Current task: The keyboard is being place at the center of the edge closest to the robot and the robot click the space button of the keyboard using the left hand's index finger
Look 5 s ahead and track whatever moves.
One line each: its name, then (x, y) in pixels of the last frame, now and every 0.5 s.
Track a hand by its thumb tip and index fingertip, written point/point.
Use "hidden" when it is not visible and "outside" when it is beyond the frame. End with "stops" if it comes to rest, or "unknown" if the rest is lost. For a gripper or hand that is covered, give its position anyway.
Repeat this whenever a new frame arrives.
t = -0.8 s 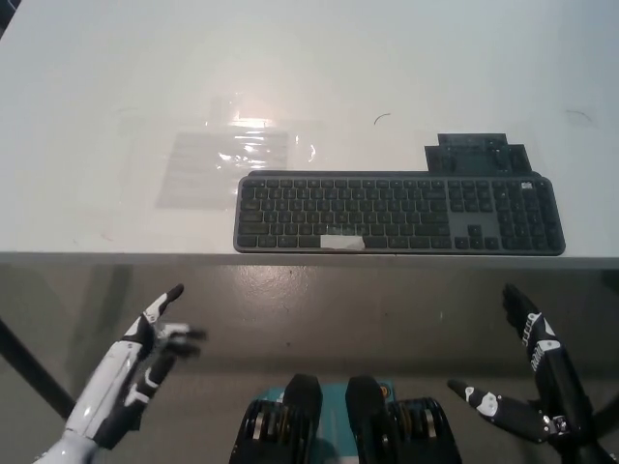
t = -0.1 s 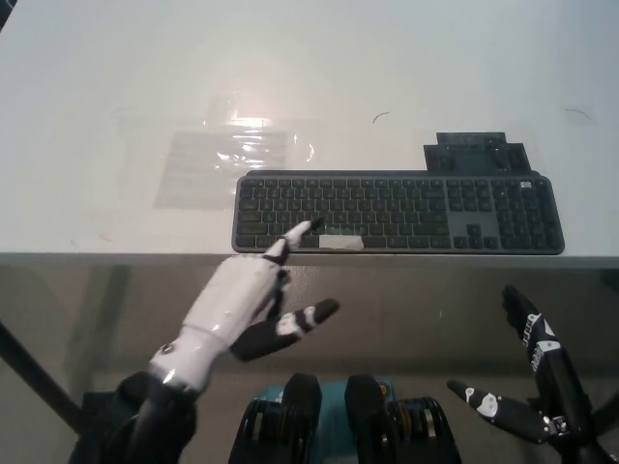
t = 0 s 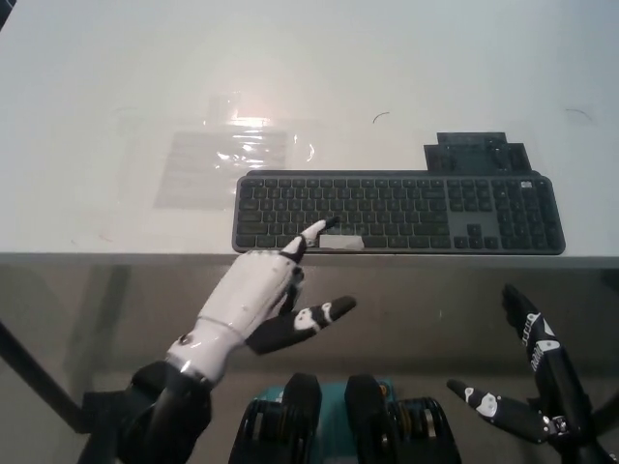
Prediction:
left white robot hand: (353, 302)/(337, 219) (362, 292)/(341, 222) (369, 286)/(344, 227) (366, 294)/(341, 237) (371, 302)/(346, 244) (383, 328)/(363, 248) (336, 381)/(328, 267) (213, 410)/(218, 301) (182, 411)/(191, 327) (163, 391)/(174, 334) (162, 383)/(173, 337)
right black robot hand: (449, 384)/(508, 287) (447, 380)/(506, 282) (446, 377)/(504, 278) (446, 377)/(503, 277) (446, 375)/(503, 275) (445, 377)/(502, 276) (445, 382)/(501, 284) (446, 391)/(502, 293) stops

